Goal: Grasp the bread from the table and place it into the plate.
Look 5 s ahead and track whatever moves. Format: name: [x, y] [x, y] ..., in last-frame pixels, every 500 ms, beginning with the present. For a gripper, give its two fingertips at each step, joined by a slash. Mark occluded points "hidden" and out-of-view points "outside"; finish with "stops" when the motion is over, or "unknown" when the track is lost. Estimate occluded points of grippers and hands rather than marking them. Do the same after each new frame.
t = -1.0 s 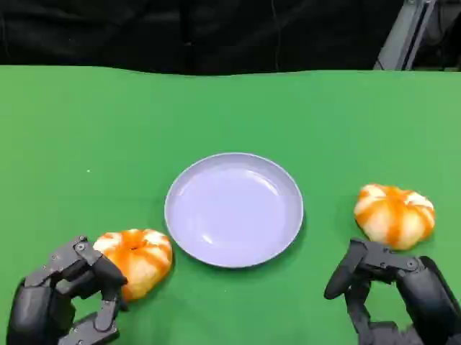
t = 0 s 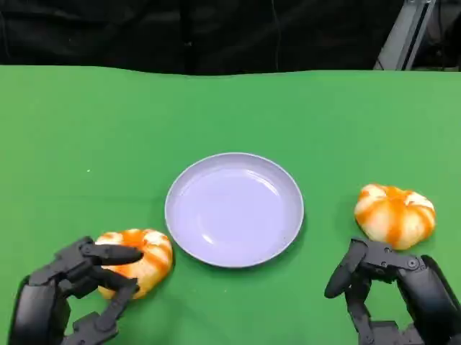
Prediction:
orange-striped bread roll: [133, 264] [133, 264] [133, 264] [133, 264] [133, 263] [133, 259] [130, 256] [137, 227] [186, 185] [221, 189] [230, 221]
left gripper: [137, 286]/[143, 254] [156, 309]/[144, 224] [154, 315]/[148, 219] [155, 303]/[155, 218] [154, 294]/[157, 230] [155, 283]/[157, 233] [151, 282]/[155, 236] [158, 254]/[164, 218] [200, 215]/[212, 179] [233, 217]/[246, 180] [214, 243]/[238, 173]

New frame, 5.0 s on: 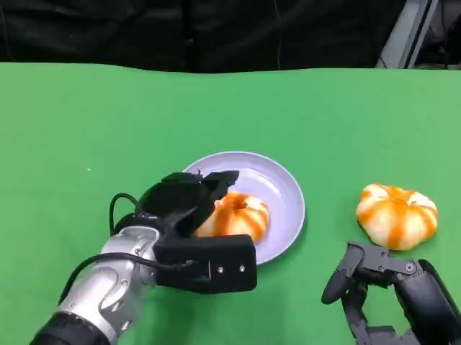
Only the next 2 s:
left gripper: [214, 243]/[238, 173] [189, 257]/[215, 177] [162, 274]/[177, 228] [132, 294]/[150, 269] [126, 314]/[140, 289]

